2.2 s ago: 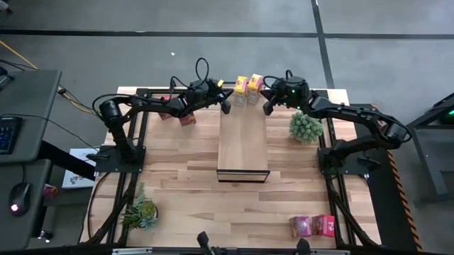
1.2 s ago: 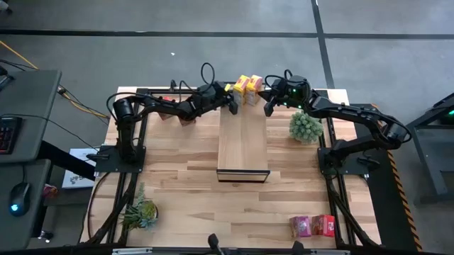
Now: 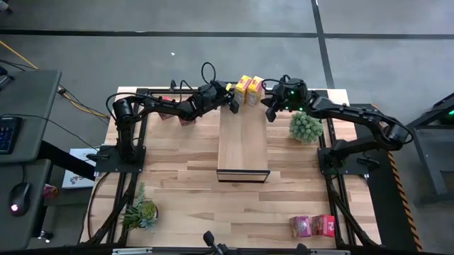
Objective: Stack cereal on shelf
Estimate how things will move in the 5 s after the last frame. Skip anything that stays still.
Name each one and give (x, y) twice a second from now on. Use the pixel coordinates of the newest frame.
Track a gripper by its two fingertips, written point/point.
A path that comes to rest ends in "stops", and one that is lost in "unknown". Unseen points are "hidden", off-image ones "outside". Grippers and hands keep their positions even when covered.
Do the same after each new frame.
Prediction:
robot's left gripper: (239, 89)/(239, 89) (237, 89)/(237, 89) (239, 100)/(239, 100) (235, 93)/(235, 93) (236, 93)/(236, 93) stops
robot's right gripper: (261, 101)/(261, 101) (263, 90)/(263, 90) (264, 88)/(264, 88) (264, 91)/(264, 91) (262, 96)/(262, 96) (260, 98)/(260, 98) (264, 88)/(264, 88) (260, 84)/(260, 84) (260, 86)/(260, 86) (261, 93)/(261, 93) (259, 94)/(259, 94)

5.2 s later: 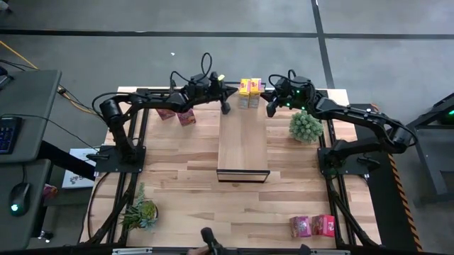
purple cereal box: (186, 115) (186, 115) (186, 115) (186, 115) (186, 115) (186, 115) (187, 113) (190, 109) (193, 106) (210, 109) (238, 116)
robot's left gripper: (237, 88)/(237, 88) (204, 90)/(205, 92) (182, 91)/(187, 105) (184, 96)/(188, 110) (184, 98)/(189, 110) (183, 102)/(188, 114) (182, 103)/(186, 115) (181, 108)/(185, 117) (186, 106)/(187, 110) (201, 104)/(202, 110) (238, 116)/(237, 122)
robot's right gripper: (260, 94)/(260, 94) (270, 90)/(270, 90) stops

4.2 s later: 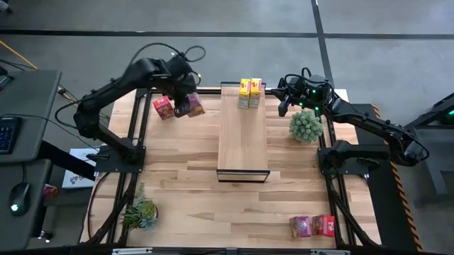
purple cereal box: (194, 105) (222, 112) (250, 118) (251, 117) (248, 118) (248, 118) (248, 118) (248, 117) (248, 117) stops
robot's left gripper: (187, 99)/(189, 104) (216, 110)/(215, 117) (244, 115)/(243, 121) (247, 112)/(246, 120) (250, 103)/(247, 116) (235, 86)/(235, 99) (222, 112)/(222, 112) (223, 112)/(223, 112) (235, 108)/(235, 108) (240, 112)/(240, 112) (244, 122)/(244, 122)
robot's right gripper: (270, 91)/(270, 91) (270, 91)/(270, 91) (270, 91)/(270, 91) (270, 91)/(270, 91) (270, 92)/(270, 92) (270, 93)/(270, 93) (270, 103)/(270, 103) (261, 127)/(261, 127) (250, 130)/(250, 130) (253, 124)/(253, 124) (257, 118)/(257, 118)

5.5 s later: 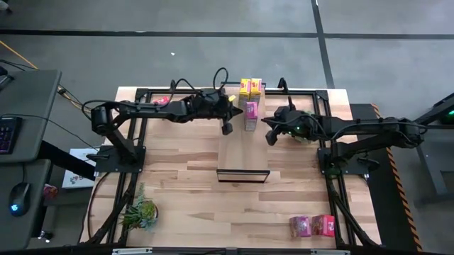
robot's left gripper: (242, 112)/(242, 112) (247, 118)/(247, 118) (248, 122)/(248, 122) (246, 112)/(246, 112) (249, 111)/(249, 111) (249, 110)/(249, 110) (244, 107)/(244, 107) (203, 89)/(203, 89) (168, 87)/(173, 94) (158, 99)/(167, 110) (158, 96)/(166, 107)

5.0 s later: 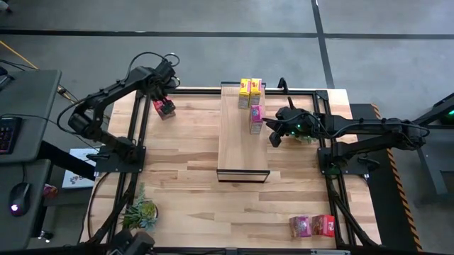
red cereal box: (164, 108) (164, 108) (180, 118) (196, 127) (212, 136) (231, 143) (240, 147) stops
robot's left gripper: (158, 96)/(166, 107) (160, 101)/(167, 111) (161, 105)/(165, 109) (174, 97)/(177, 101) (204, 129)/(204, 135) (228, 140)/(226, 146) (238, 139)/(234, 150) (232, 123)/(229, 136) (213, 139)/(213, 140) (220, 147)/(220, 147) (231, 149)/(231, 149)
robot's right gripper: (266, 124)/(266, 124) (266, 124)/(266, 124) (265, 124)/(265, 124) (265, 124)/(265, 124) (265, 123)/(265, 123) (265, 123)/(265, 123) (265, 123)/(265, 123) (265, 123)/(265, 123) (264, 135)/(264, 135) (254, 143)/(254, 143) (251, 146)/(251, 146)

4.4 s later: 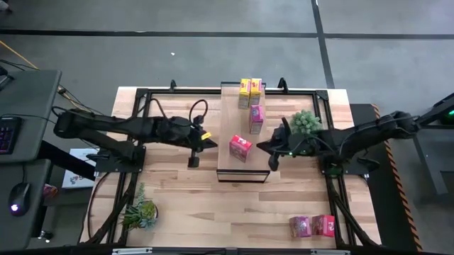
red cereal box: (240, 148) (241, 147) (242, 146) (244, 146) (246, 146) (247, 145) (248, 145) (249, 145) stops
robot's left gripper: (217, 145)/(217, 145) (229, 150)/(229, 150) (234, 144)/(234, 144) (237, 142)/(237, 142) (236, 152)/(236, 152) (238, 147)/(238, 147) (239, 152)/(239, 152) (240, 151)/(240, 151) (245, 151)/(245, 151) (245, 139)/(245, 139) (245, 138)/(245, 138)
robot's right gripper: (256, 145)/(256, 145) (251, 144)/(251, 144) (250, 152)/(250, 152) (250, 157)/(250, 157) (252, 153)/(252, 153) (257, 150)/(257, 150) (259, 147)/(259, 147) (259, 144)/(259, 144) (259, 145)/(259, 145) (258, 149)/(258, 149) (258, 150)/(258, 150)

